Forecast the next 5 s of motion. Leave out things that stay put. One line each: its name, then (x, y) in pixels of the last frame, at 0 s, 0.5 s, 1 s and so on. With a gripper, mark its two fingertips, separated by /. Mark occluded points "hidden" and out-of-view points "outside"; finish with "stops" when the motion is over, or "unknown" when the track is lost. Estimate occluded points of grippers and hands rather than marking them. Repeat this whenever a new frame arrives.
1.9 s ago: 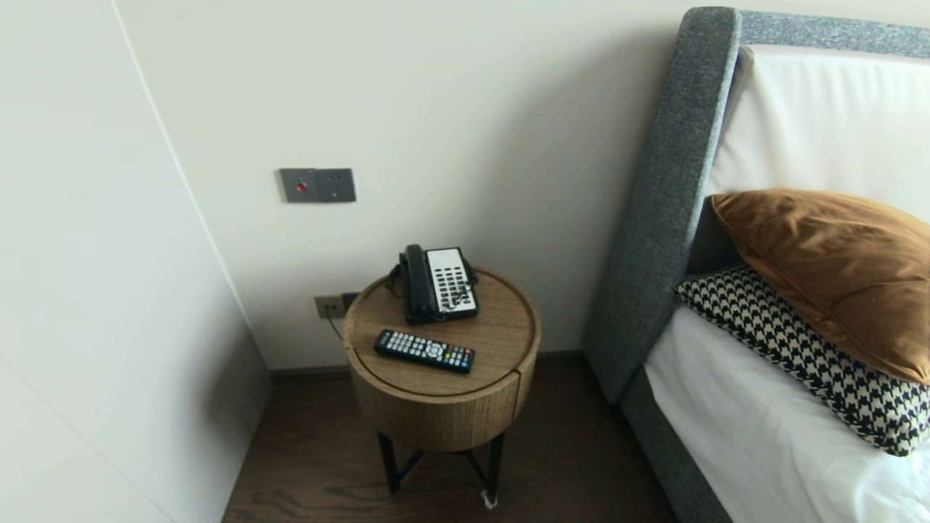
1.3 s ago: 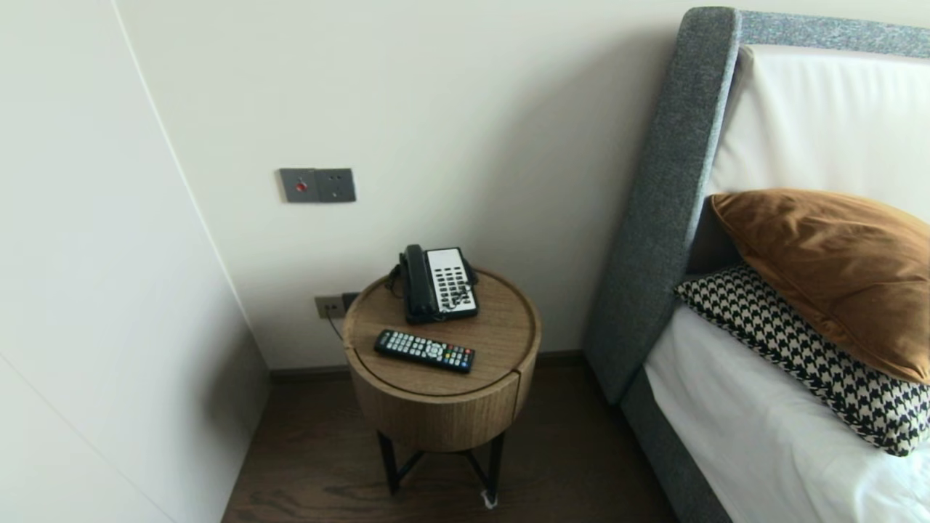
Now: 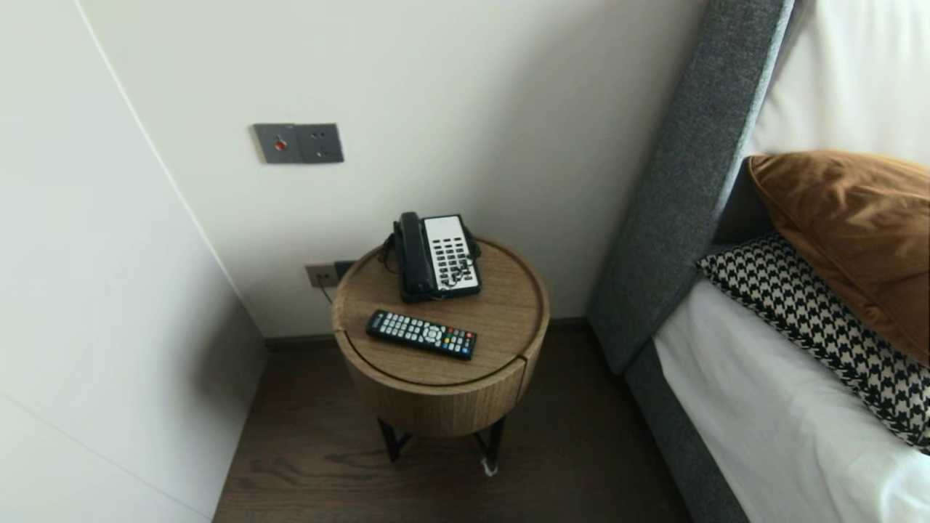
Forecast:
black remote control: (421, 334) (418, 323) (415, 314) stops
curved wooden drawer: (437, 372) (435, 357) (433, 344) (432, 339) (431, 334) stops
robot's left gripper: outside outside outside outside outside outside outside (52, 423)/(54, 423) (284, 397)/(285, 397) (378, 346)/(379, 346) (397, 351)/(399, 352)

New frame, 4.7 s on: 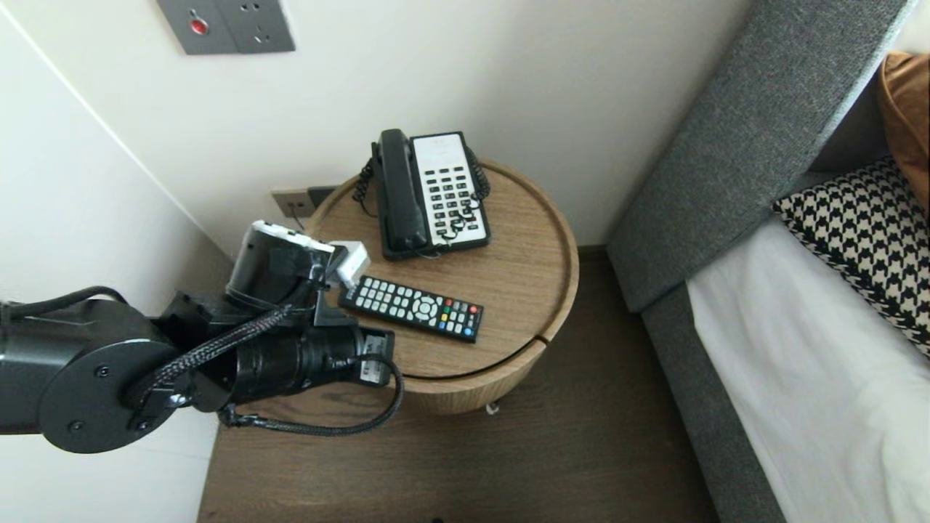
curved wooden drawer: (430, 331) (430, 331) (430, 334) (422, 373) (414, 410) (409, 430) (403, 450) stops
robot's left gripper: (391, 347)/(392, 347) (399, 356)/(400, 356) (387, 379)/(388, 379) (383, 405)/(384, 405) (369, 452)/(371, 453) (345, 492)/(347, 493) (338, 507)/(339, 507) (367, 415)/(369, 416) (366, 315)/(386, 321) (374, 270)/(409, 316) (397, 277)/(405, 352)

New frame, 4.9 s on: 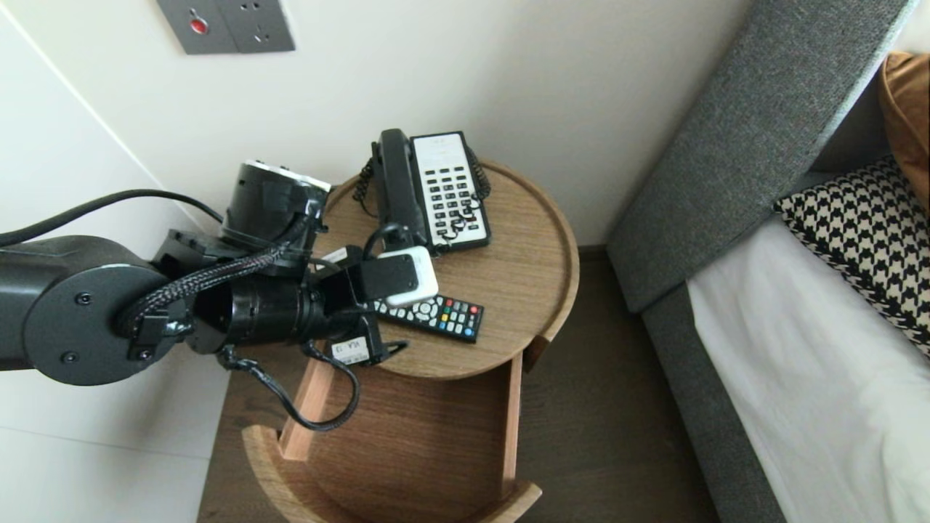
robot's left gripper: (393, 273)/(409, 344) (421, 252)/(422, 331) (429, 272)/(434, 352) (446, 289)/(452, 368) (461, 278)/(470, 352) (461, 272)/(472, 340) (452, 269)/(464, 335) (446, 267)/(457, 334) (440, 267)/(450, 335) (440, 269)/(448, 338) (442, 280)/(447, 323)

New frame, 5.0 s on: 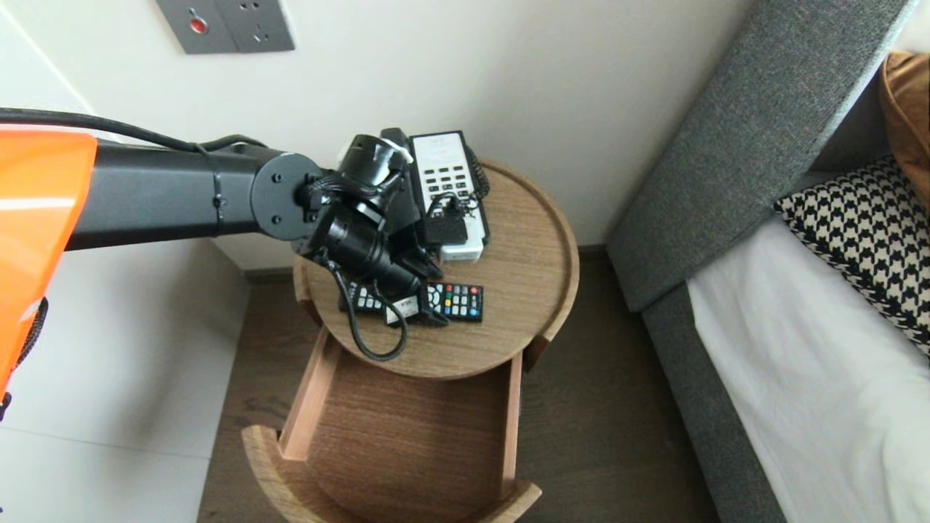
black remote control: (411, 299) (410, 302) (414, 305) (413, 308) (403, 323) (401, 329) stops
robot's left gripper: (442, 280)/(447, 323) (441, 290)/(445, 324) (444, 290)/(447, 326) (445, 292)/(449, 328) (436, 310)/(439, 346) (435, 314)/(437, 350) (437, 315)/(439, 351) (437, 316)/(440, 356) (436, 306)/(439, 367) (422, 301)/(427, 369) (421, 300)/(425, 367)

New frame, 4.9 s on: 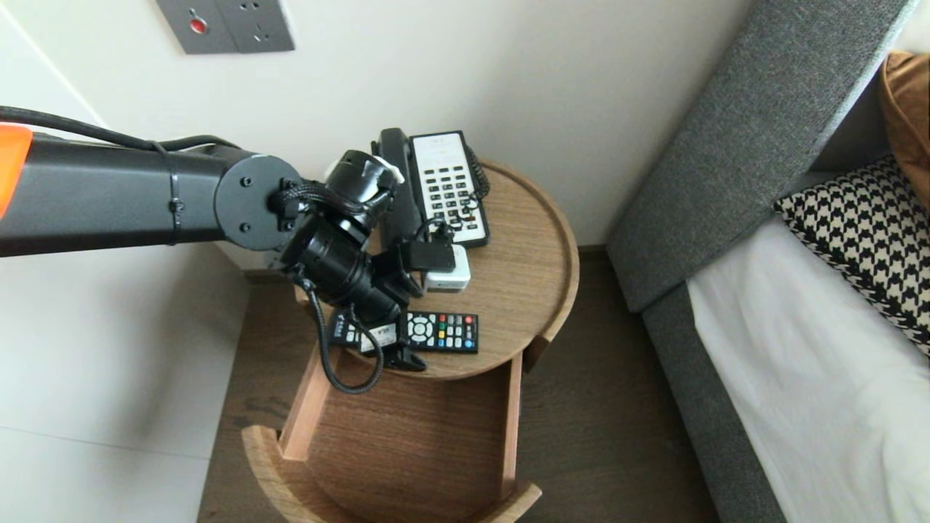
black remote control: (404, 331) (403, 331) (401, 328) (403, 327) (405, 326) (410, 329) (422, 334) (434, 337) stops
robot's left gripper: (421, 297)/(425, 369) (420, 317)/(422, 353) (419, 313)/(421, 350) (418, 308)/(421, 346) (414, 315)/(417, 355) (416, 313)/(419, 353) (437, 320)/(440, 358) (448, 324)/(452, 359) (445, 317)/(451, 371) (427, 306)/(434, 371) (426, 305)/(432, 376)

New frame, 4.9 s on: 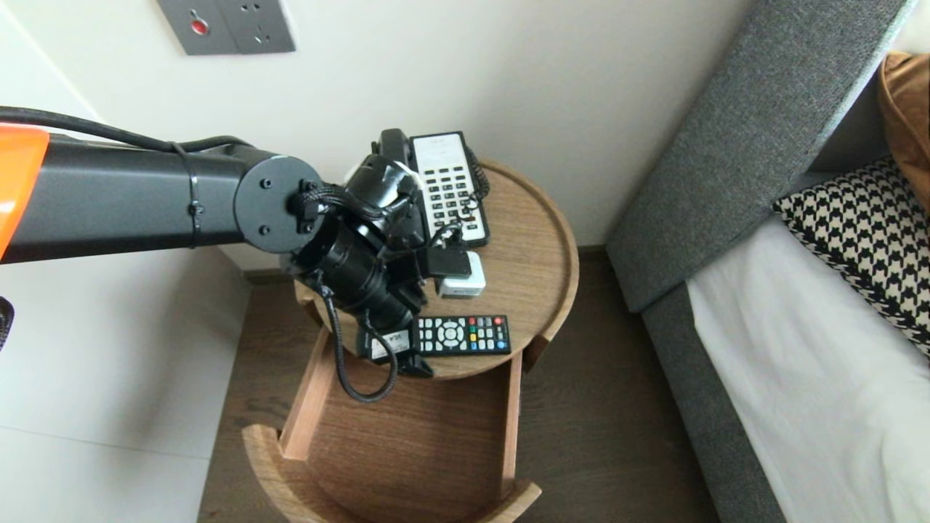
black remote control: (434, 337) (434, 337) (434, 337) (434, 333) (433, 330) (433, 327) (416, 347) (392, 382) (388, 408) (395, 424) (405, 430)
robot's left gripper: (425, 305)/(431, 375) (425, 299)/(432, 369) (423, 306)/(428, 377) (422, 321)/(425, 369) (426, 321)/(429, 356) (432, 315)/(435, 352) (415, 325)/(418, 365) (383, 371)/(382, 417) (390, 393)/(389, 440) (390, 408)/(389, 455) (400, 413)/(399, 458)

